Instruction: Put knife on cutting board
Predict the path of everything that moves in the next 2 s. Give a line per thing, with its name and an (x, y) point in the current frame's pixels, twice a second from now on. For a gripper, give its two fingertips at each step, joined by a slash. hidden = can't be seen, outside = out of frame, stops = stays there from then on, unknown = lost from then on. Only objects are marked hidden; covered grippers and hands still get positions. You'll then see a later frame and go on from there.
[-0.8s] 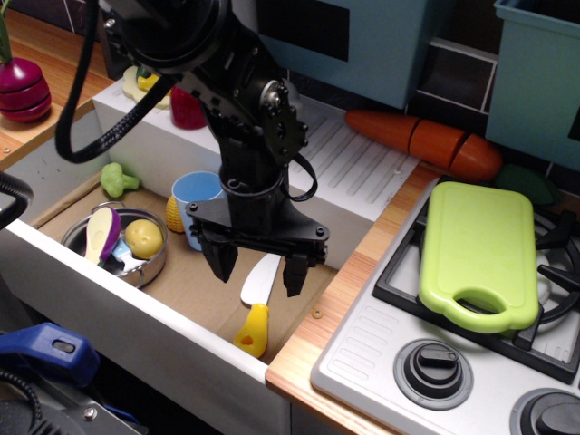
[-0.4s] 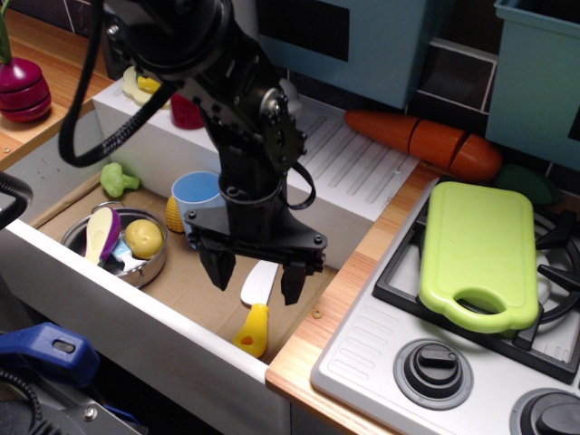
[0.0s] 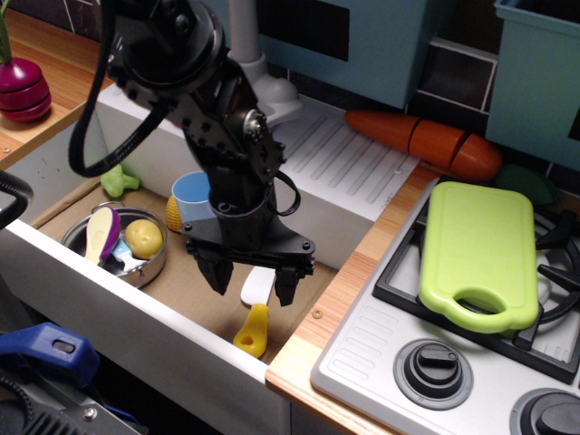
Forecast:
toy knife with yellow handle and white blade: (258, 304) (258, 304) (266, 305) (274, 308) (275, 287)
black robot gripper: (221, 294)/(285, 305) (229, 308)/(288, 317) (245, 316)/(290, 324) (258, 319)/(290, 324) (256, 295)/(293, 301)

